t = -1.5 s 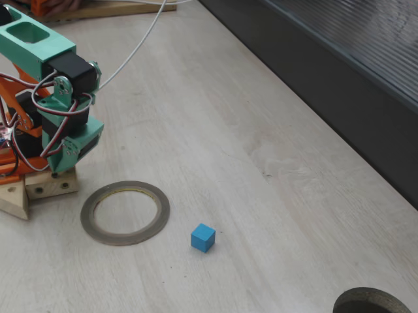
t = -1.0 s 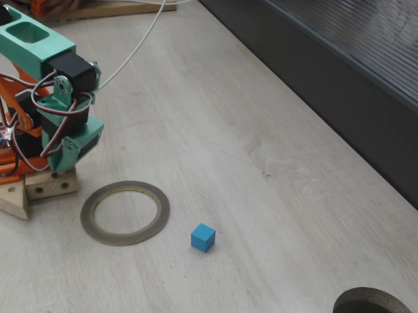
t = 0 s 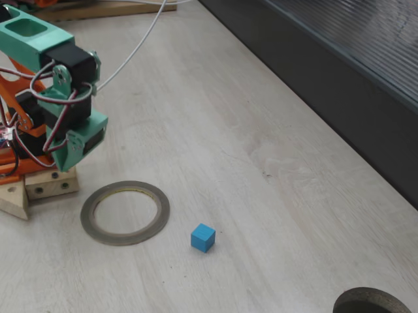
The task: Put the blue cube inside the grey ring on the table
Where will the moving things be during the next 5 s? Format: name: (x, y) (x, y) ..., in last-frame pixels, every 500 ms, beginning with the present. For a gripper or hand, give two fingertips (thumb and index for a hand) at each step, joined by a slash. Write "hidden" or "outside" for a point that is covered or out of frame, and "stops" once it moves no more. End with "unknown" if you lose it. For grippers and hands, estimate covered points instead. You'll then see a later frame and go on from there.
human hand on the right: outside outside outside outside outside (90, 3)/(94, 10) (94, 6)/(98, 14) (98, 8)/(102, 17) (100, 10)/(104, 19) (103, 2)/(108, 8) (106, 3)/(111, 9)
gripper: (68, 175)/(68, 175) (79, 175)/(79, 175) (79, 175)/(80, 175) (105, 184)/(105, 184) (134, 205)/(134, 204) (154, 224)/(155, 224) (170, 237)/(170, 237) (180, 245)/(180, 244) (183, 247)/(183, 246) (212, 262)/(213, 262) (212, 262)/(212, 262)

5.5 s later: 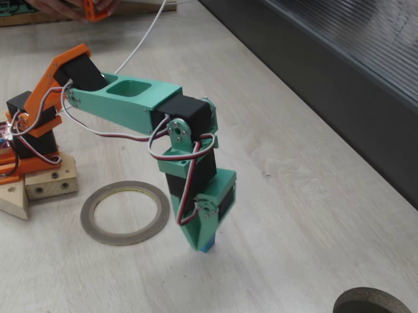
blue cube: (203, 238) (203, 238) (203, 238) (203, 238) (203, 238) (203, 238) (203, 238) (203, 238) (202, 238) (199, 236) (196, 234)
human hand on the left: (82, 3)/(87, 20) (81, 3)/(86, 17) (78, 3)/(84, 16) (80, 4)/(86, 15) (81, 7)/(86, 20) (81, 9)/(86, 23) (84, 11)/(92, 26) (88, 14)/(102, 30) stops
human hand on the right: (97, 5)/(109, 12) (99, 4)/(112, 9) (95, 3)/(101, 12) (97, 3)/(104, 13) (98, 12)/(105, 21) (99, 18)/(106, 26) stops
gripper: (205, 259)/(205, 259) (191, 253)/(203, 237) (177, 245)/(192, 227) (178, 244)/(195, 221) (178, 243)/(202, 212) (177, 244)/(202, 212) (173, 249)/(197, 218) (173, 249)/(197, 218) (173, 249)/(197, 218) (173, 250)/(193, 223) (172, 251)/(184, 235)

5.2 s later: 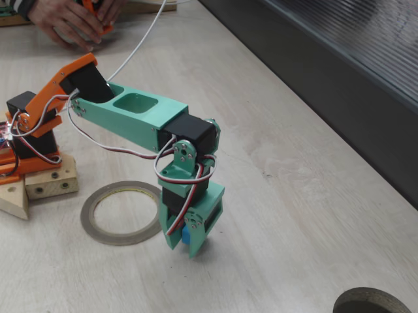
blue cube: (194, 233) (194, 233) (194, 226) (192, 218) (184, 213) (174, 207) (148, 197) (122, 186) (119, 189) (122, 195) (123, 198)
human hand on the left: (88, 14)/(103, 31) (88, 13)/(101, 30) (88, 7)/(98, 19) (85, 2)/(94, 9) (80, 1)/(89, 7) outside outside outside outside outside outside
human hand on the right: (99, 17)/(104, 24) (99, 16)/(104, 23) (98, 8)/(102, 12) (97, 1)/(101, 4) outside outside outside (64, 7)/(69, 14) (65, 8)/(69, 17) (67, 9)/(70, 20) (67, 11)/(70, 22)
gripper: (172, 251)/(184, 235) (172, 251)/(184, 235) (173, 251)/(185, 235) (179, 242)/(191, 226) (159, 228)/(172, 213) (159, 226)/(172, 211) (120, 195)/(135, 181) (102, 197)/(117, 184) (102, 211)/(116, 199) (107, 216)/(121, 203) (107, 216)/(121, 203)

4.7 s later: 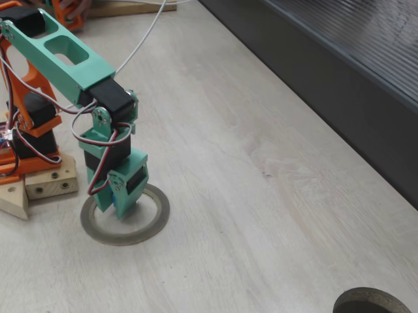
human hand on the right: (67, 10)/(71, 22) (67, 11)/(70, 23) (65, 13)/(69, 26) (64, 14)/(69, 27) (65, 14)/(70, 26) (65, 11)/(70, 23) (68, 6)/(75, 15) (71, 3)/(81, 9) outside outside outside
gripper: (107, 216)/(121, 203) (107, 216)/(121, 203) (107, 216)/(121, 203) (108, 216)/(121, 204) (107, 216)/(121, 203) (108, 215)/(132, 192) (106, 204)/(132, 181) (113, 199)/(140, 175) (108, 195)/(135, 171) (108, 194)/(112, 190) (108, 193)/(109, 192)

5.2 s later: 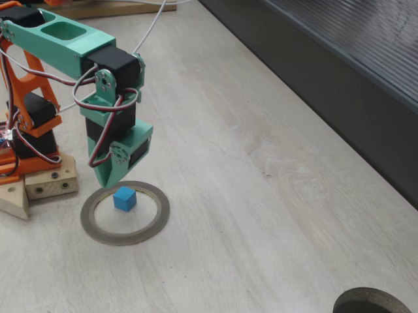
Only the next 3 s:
gripper: (108, 193)/(109, 192) (95, 185)/(96, 184) (86, 181)/(87, 180) stops

